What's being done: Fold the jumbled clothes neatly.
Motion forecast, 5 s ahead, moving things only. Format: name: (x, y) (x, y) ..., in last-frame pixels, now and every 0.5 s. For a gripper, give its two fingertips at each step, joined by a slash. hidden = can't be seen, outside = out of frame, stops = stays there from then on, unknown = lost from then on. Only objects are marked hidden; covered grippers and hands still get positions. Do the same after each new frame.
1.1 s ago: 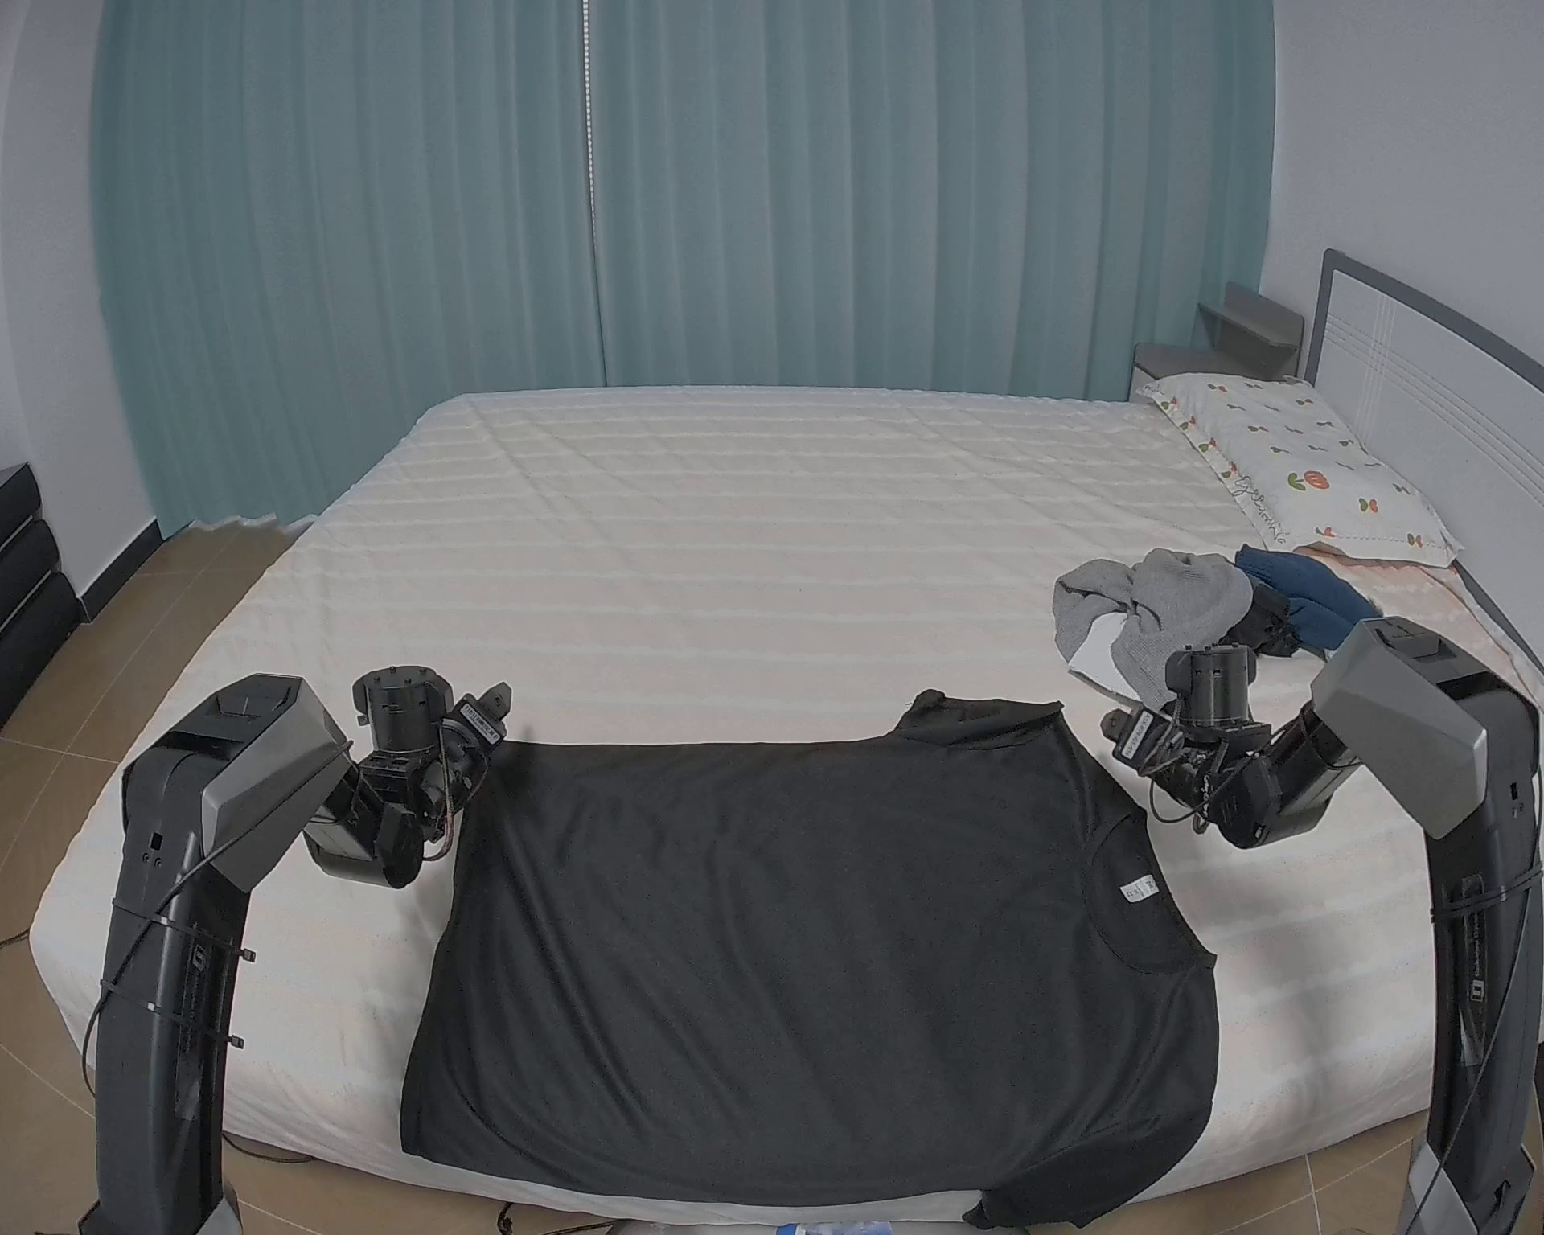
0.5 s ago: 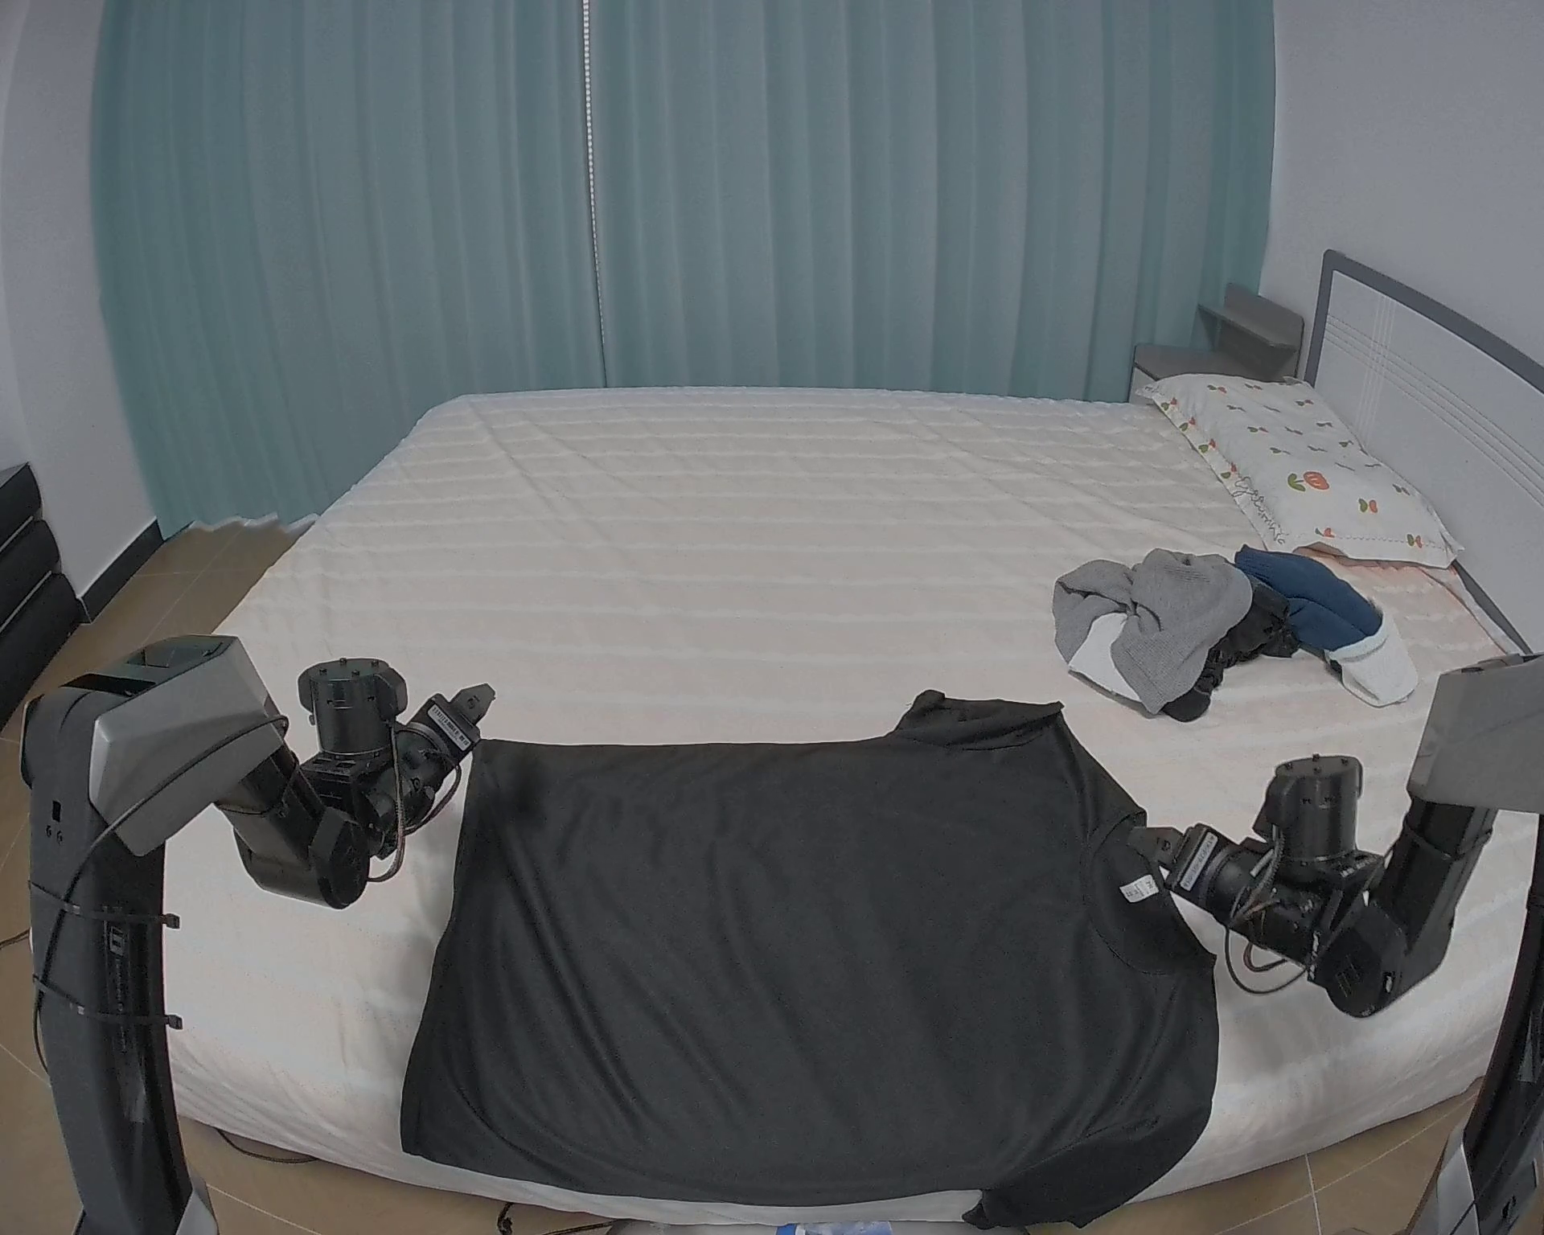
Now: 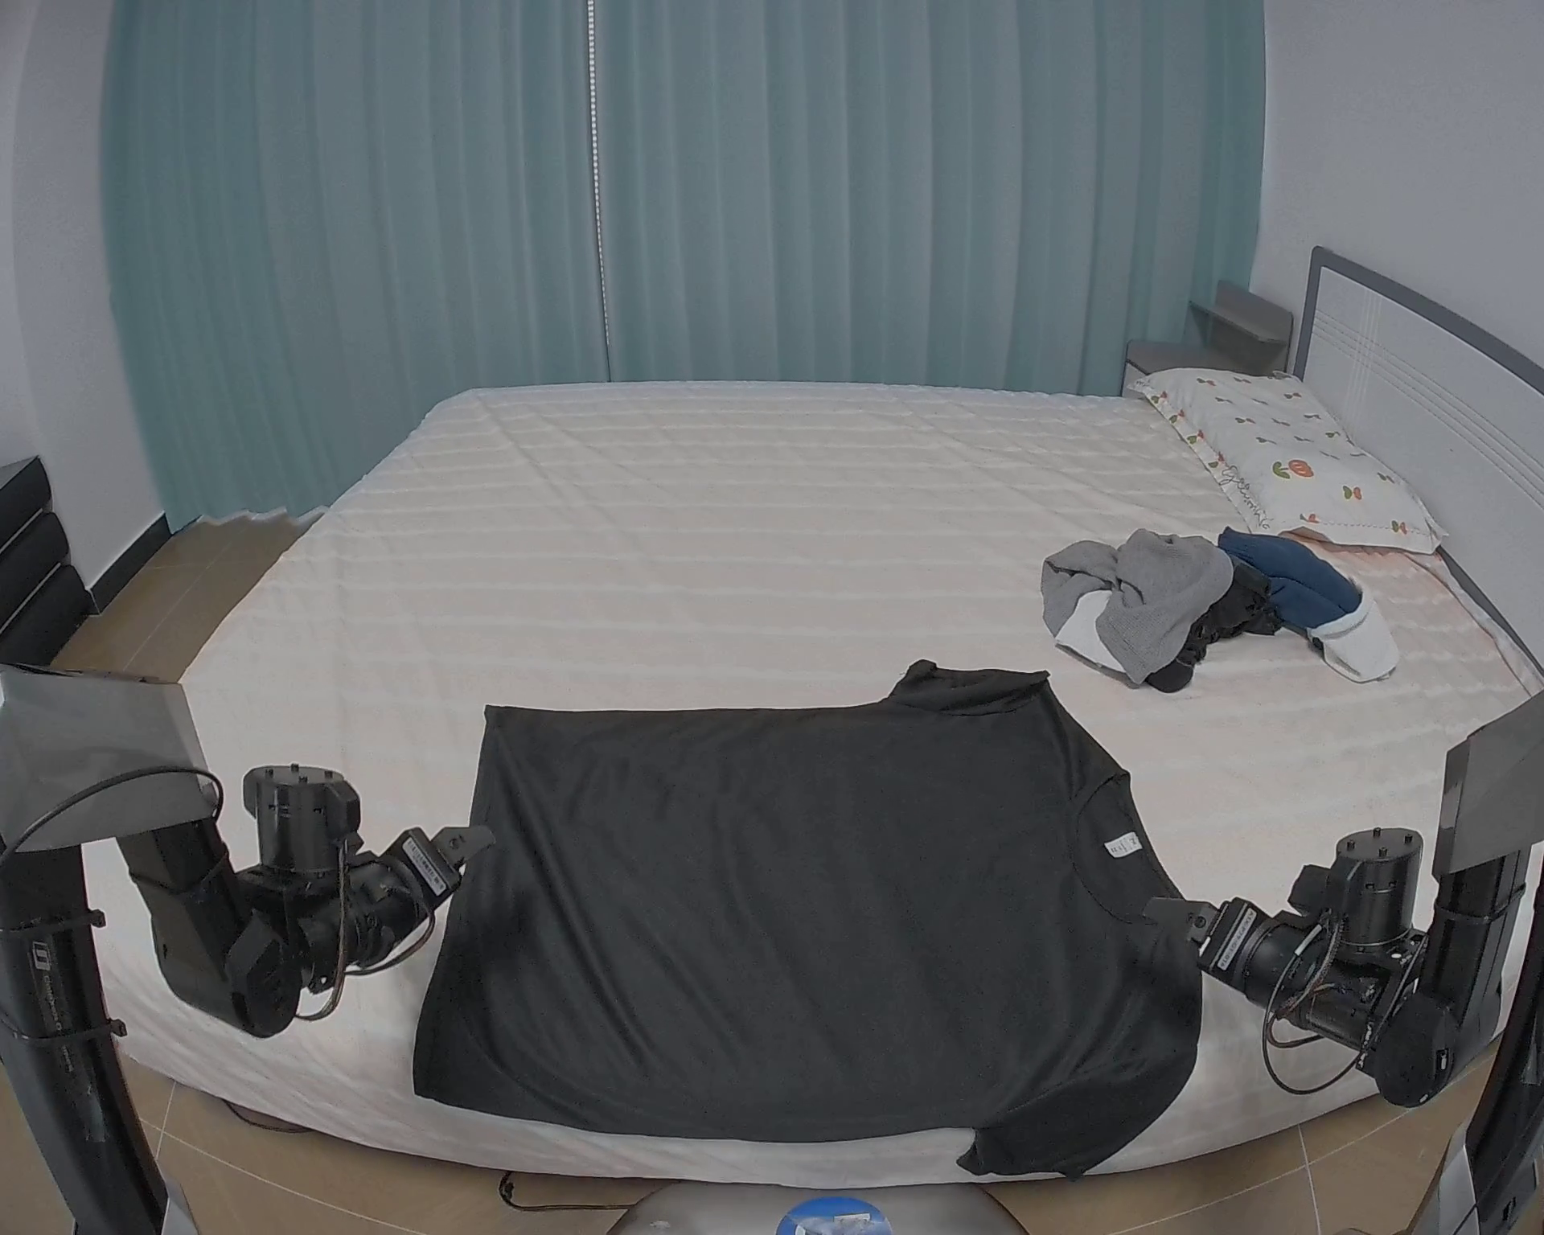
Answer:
black T-shirt: (815, 909) (815, 893) (815, 893) (815, 893) (815, 893) (815, 893) (813, 893) (813, 893) (810, 890) (806, 878) (807, 876)
robot's left gripper: (419, 905)/(486, 841) (406, 996)/(484, 961) (402, 1036)/(486, 1026) (420, 1048)/(506, 1043) (429, 1047)/(511, 1044) (450, 1054)/(455, 1054) (438, 1060)/(443, 1059) (442, 1057)/(446, 1056) (442, 1056)/(446, 1054) (440, 1030)/(444, 1028) (442, 1027)/(445, 1025)
robot's right gripper: (1155, 897)/(1221, 942) (1140, 936)/(1206, 980) (1129, 952)/(1197, 994) (1125, 960)/(1194, 1001) (1124, 961)/(1193, 1002) (1124, 961)/(1193, 1002) (1127, 964)/(1196, 1004) (1124, 962)/(1196, 992) (1153, 934)/(1156, 936) (1140, 856)/(1144, 857) (1123, 821)/(1188, 859)

